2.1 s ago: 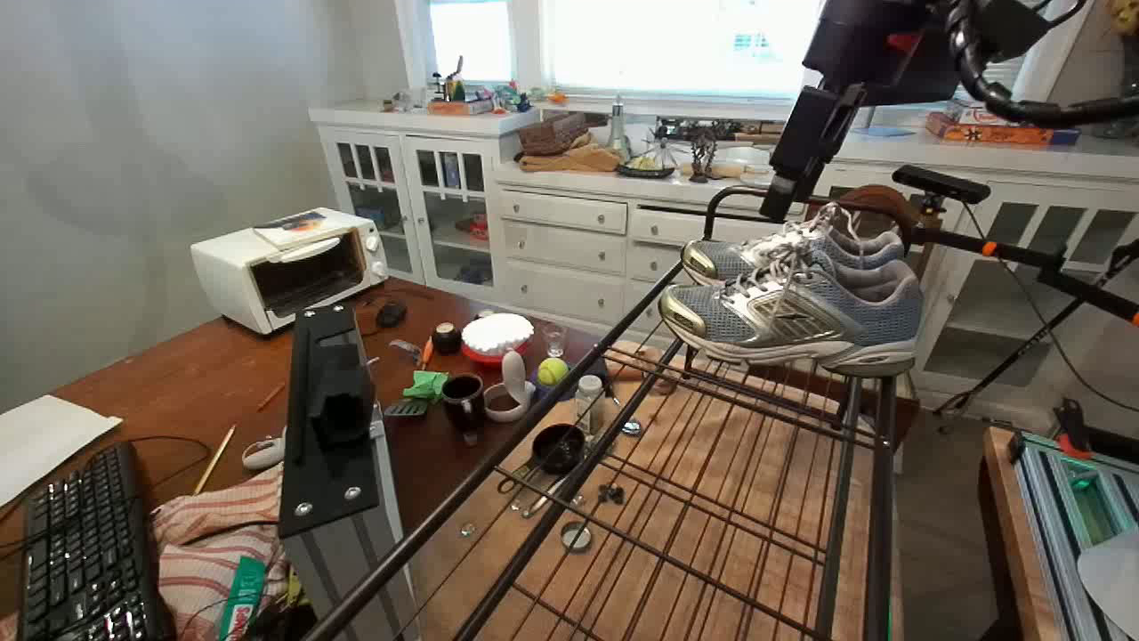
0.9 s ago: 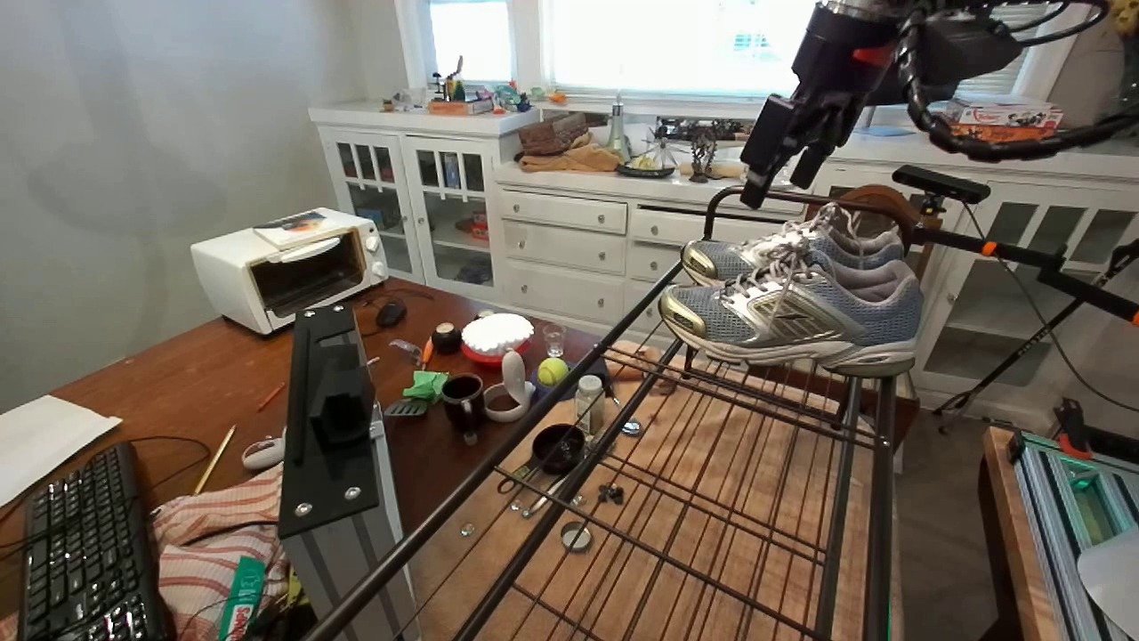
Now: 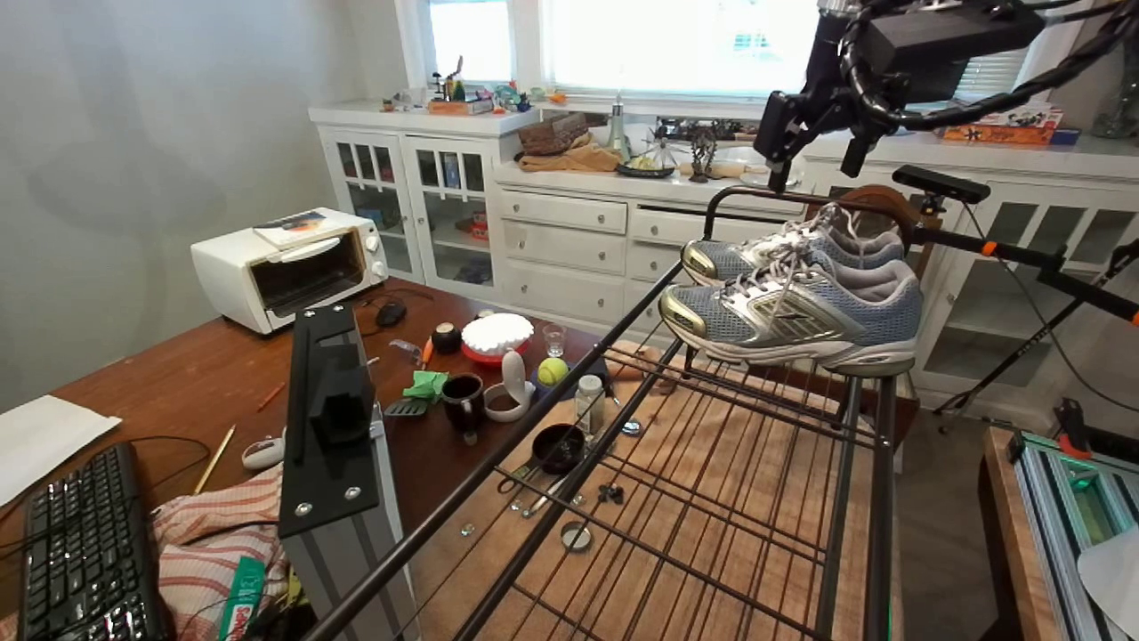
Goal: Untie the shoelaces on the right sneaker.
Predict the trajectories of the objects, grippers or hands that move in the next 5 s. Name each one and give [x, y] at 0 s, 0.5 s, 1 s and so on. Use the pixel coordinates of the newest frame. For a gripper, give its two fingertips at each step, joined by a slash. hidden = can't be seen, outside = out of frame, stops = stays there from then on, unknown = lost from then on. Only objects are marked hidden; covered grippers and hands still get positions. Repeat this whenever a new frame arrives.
gripper: [846, 174]/[779, 190] [839, 166]/[775, 182] [844, 170]/[779, 187] [862, 184]/[800, 207] [836, 182]/[787, 201] [845, 196]/[801, 220] [873, 203]/[831, 232] [878, 204]/[836, 235] [870, 217]/[841, 240] [856, 230]/[852, 234] [829, 214]/[828, 215]

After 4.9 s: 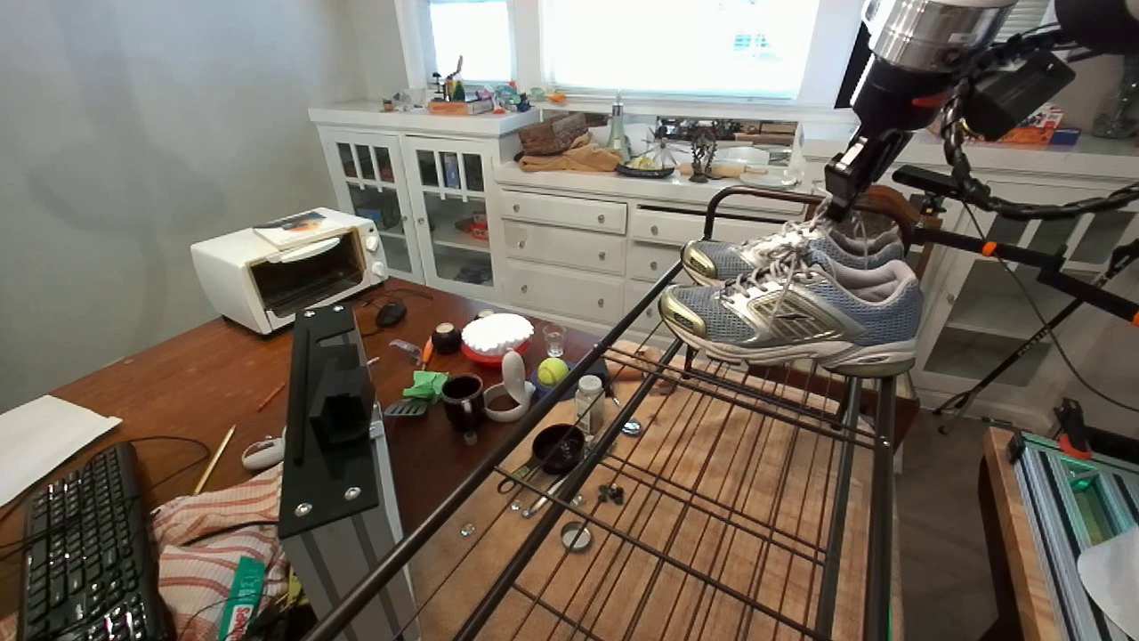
gripper: [835, 217]/[834, 217] [802, 206]/[801, 207] [798, 183]/[791, 194] [849, 156]/[811, 174] [868, 183]/[810, 187] [859, 210]/[792, 206] [828, 229]/[792, 226] [822, 203]/[822, 203] [831, 187]/[800, 182] [818, 182]/[760, 167] [826, 196]/[781, 174]

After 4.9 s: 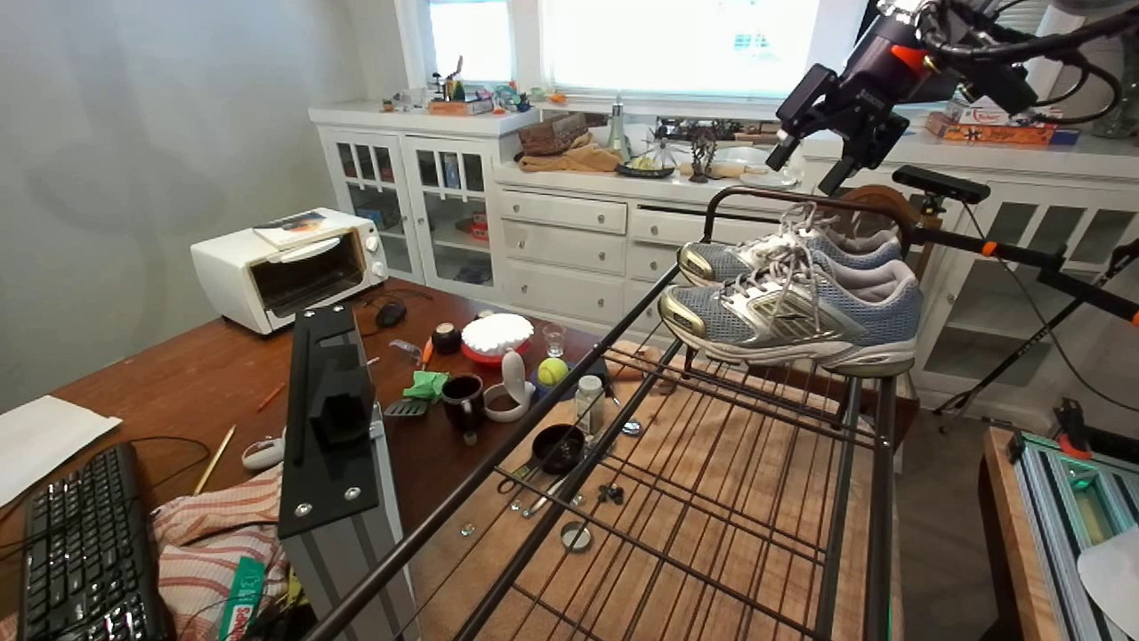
gripper: [822, 192]/[774, 171] [826, 204]/[785, 182] [818, 212]/[780, 187] [802, 218]/[764, 191] [784, 223]/[746, 194] [770, 230]/[732, 198] [765, 195]/[730, 155] [778, 161]/[745, 116] [808, 181]/[767, 155] [845, 165]/[805, 161] [863, 153]/[838, 161]

